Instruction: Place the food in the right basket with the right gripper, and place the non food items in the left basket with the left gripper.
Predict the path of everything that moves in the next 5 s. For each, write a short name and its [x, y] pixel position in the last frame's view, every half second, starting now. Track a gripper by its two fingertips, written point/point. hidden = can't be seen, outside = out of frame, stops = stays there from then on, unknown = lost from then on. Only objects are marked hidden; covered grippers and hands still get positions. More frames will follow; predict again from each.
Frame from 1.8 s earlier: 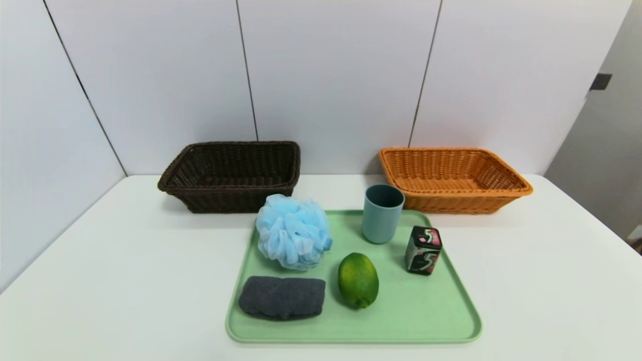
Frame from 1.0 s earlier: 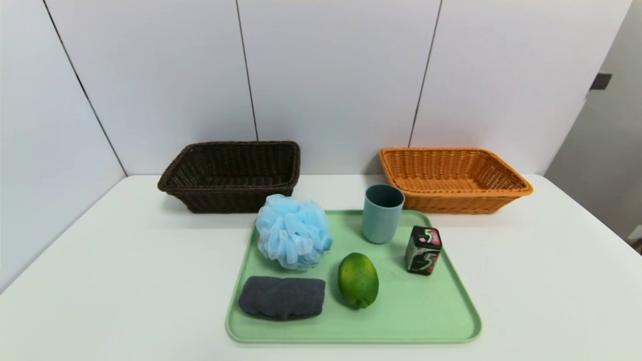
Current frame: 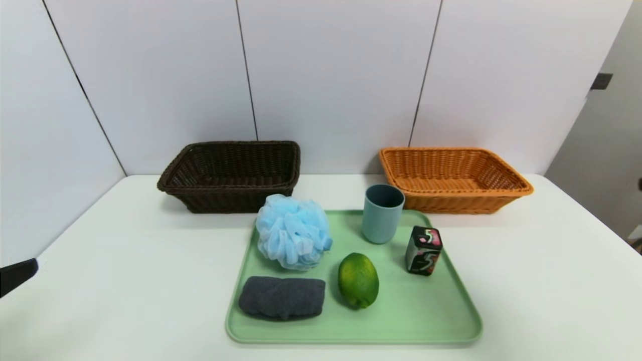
black chewing gum box: [423, 251] [423, 251] [423, 251] [423, 251] [423, 251] [423, 251] [424, 251] [432, 253] [445, 245] [469, 193] [476, 136]
robot's left gripper: outside/[26, 261] [25, 235]/[88, 241] [72, 227]/[126, 217] [92, 228]/[148, 221] [88, 229]/[145, 222] [81, 228]/[138, 220] [77, 228]/[133, 221] [75, 227]/[131, 220] [74, 227]/[131, 219] [83, 222]/[137, 214] [99, 212]/[152, 204]
robot's right gripper: outside [484, 206]/[549, 242] [430, 225]/[496, 244] [414, 233]/[474, 245] [406, 242]/[464, 252] [406, 245]/[463, 256] [403, 248]/[460, 259] [420, 251]/[447, 257] [429, 248]/[452, 253] [466, 200]/[493, 207] [468, 127]/[488, 135]

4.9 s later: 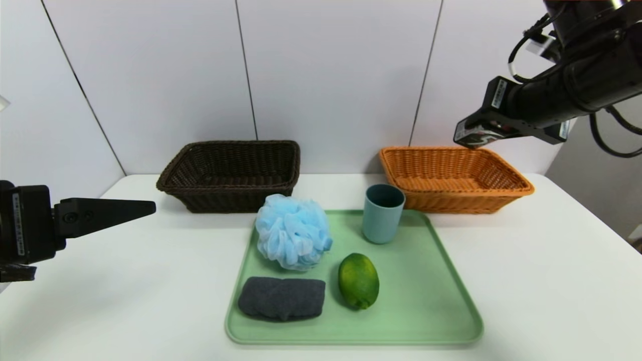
black chewing gum box: [480, 131] [468, 147] [456, 163] [448, 175] [445, 181] [446, 182] [446, 184] [446, 185] hidden hidden hidden
robot's left gripper: [95, 213]/[148, 205] [105, 213]/[158, 205] [112, 212]/[166, 204] [118, 206]/[170, 193] [121, 202]/[172, 188] [120, 189]/[173, 179] [134, 164]/[187, 149] [178, 165]/[237, 151] [118, 195]/[187, 187] [74, 190]/[146, 188] [82, 188]/[154, 185]
robot's right gripper: [472, 129]/[494, 138] [450, 141]/[466, 149] [442, 165]/[457, 173] [441, 169]/[456, 176] [437, 171]/[459, 181] [436, 161]/[467, 176] [454, 127]/[495, 147] [466, 140]/[517, 170] [418, 228]/[493, 257] [367, 256]/[438, 270] [343, 266]/[407, 276]

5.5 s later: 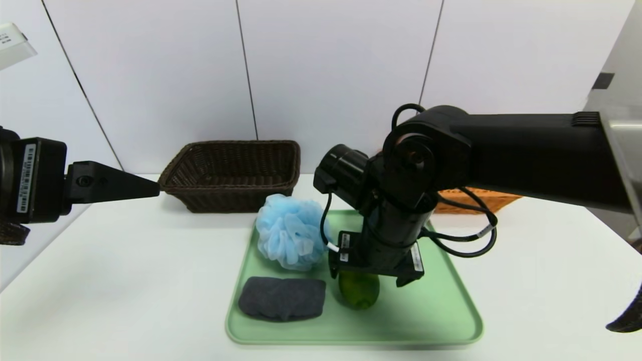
green lime: [358, 281] [361, 282] [362, 276] [372, 235] [417, 90] [440, 114] [462, 137] [461, 151] [456, 163] [452, 173] [451, 173]
robot's left gripper: [83, 188]/[155, 186] [81, 188]/[153, 186] [81, 188]/[153, 186] [87, 195]/[158, 193] [100, 197]/[170, 195] [123, 189]/[191, 186] [150, 182]/[214, 179] [161, 184]/[224, 182] [163, 184]/[226, 183] [163, 174]/[226, 170] [184, 131]/[245, 115]
robot's right gripper: [338, 277]/[398, 282] [345, 281]/[379, 283] [345, 279]/[378, 281] [349, 231]/[384, 235] [395, 93]/[423, 105] [453, 89]/[476, 101] [456, 131]/[476, 141] [456, 144]/[476, 154] [452, 144]/[478, 158] [451, 137]/[483, 153] [465, 97]/[509, 118]

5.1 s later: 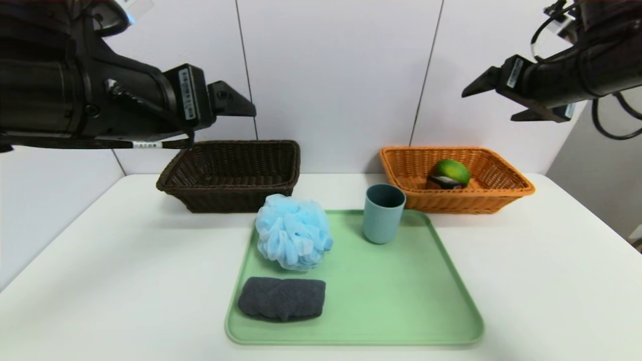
light blue bath pouf: [293, 233] [293, 233] [293, 233] [293, 233] [293, 233] [292, 233] [299, 236] [303, 238] [306, 232] [285, 185] [261, 131]
robot's left gripper: [196, 127]/[256, 111] [259, 166]/[313, 169] [253, 184]/[309, 187] [271, 198]/[327, 201] [268, 206]/[321, 212] [270, 214]/[321, 222] [278, 229]/[326, 237] [281, 238]/[328, 246] [293, 235]/[315, 238] [304, 210]/[325, 211] [250, 146]/[270, 142]
robot's right gripper: [471, 96]/[516, 117] [505, 105]/[559, 131] [513, 129]/[569, 155] [523, 139]/[578, 166] [537, 152]/[592, 182] [551, 154]/[605, 186] [560, 151]/[615, 184] [566, 152]/[621, 185] [565, 152]/[620, 185] [563, 160]/[618, 192] [561, 163]/[617, 195]

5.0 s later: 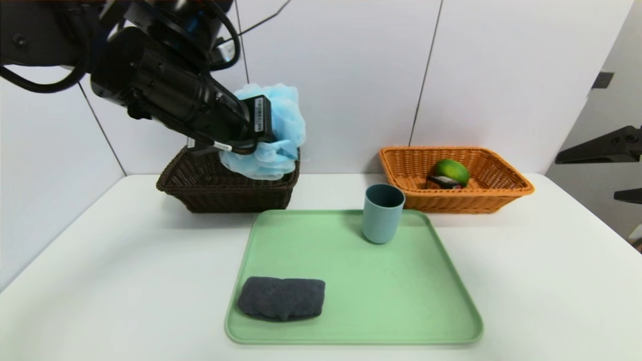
light blue bath pouf: [261, 131] [231, 140] [207, 149] [215, 162] [219, 166] [221, 166] [221, 166] [221, 166] hidden [221, 166] [221, 166]
robot's left gripper: [250, 146]/[270, 142] [195, 136]/[212, 133] [201, 161]/[215, 158] [202, 173]/[224, 170] [199, 173]/[231, 168] [191, 144]/[230, 138] [223, 152]/[263, 146] [289, 178]/[324, 195] [333, 190]/[370, 216] [347, 203]/[383, 230] [352, 203]/[387, 229]
robot's right gripper: [561, 163]/[617, 195] [561, 161]/[617, 193] [559, 162]/[615, 193] [558, 165]/[615, 196] [553, 169]/[610, 200] [549, 174]/[607, 205] [551, 179]/[609, 209] [556, 182]/[615, 213] [569, 179]/[629, 212] [571, 165]/[629, 198] [576, 165]/[635, 198]

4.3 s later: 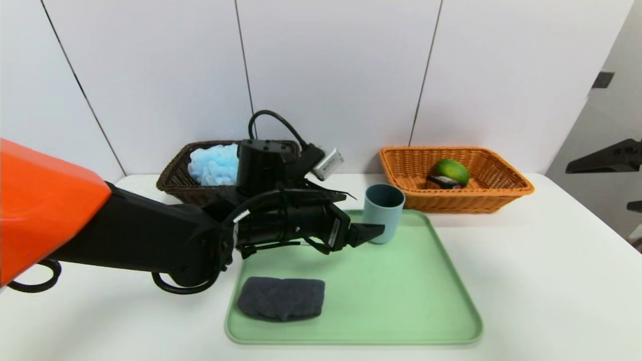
teal cup: [383, 214] [383, 214] [383, 214] [383, 214] [383, 214] [383, 214] [383, 214] [383, 213] [380, 209] [377, 197] [330, 136]
robot's left gripper: [345, 198]/[381, 226] [350, 204]/[385, 230] [356, 199]/[391, 225] [359, 201]/[393, 226] [364, 196]/[397, 220] [368, 196]/[400, 219] [372, 195]/[404, 218] [377, 194]/[410, 216] [382, 197]/[405, 213] [382, 186]/[406, 200] [350, 120]/[378, 125]
robot's right gripper: [571, 172]/[630, 205] [574, 165]/[633, 198] [582, 168]/[641, 201] [584, 172]/outside [584, 178]/outside [582, 180]/[641, 210] [581, 181]/[641, 210] [584, 179]/outside [585, 179]/outside [584, 180]/outside [577, 182]/[637, 211]

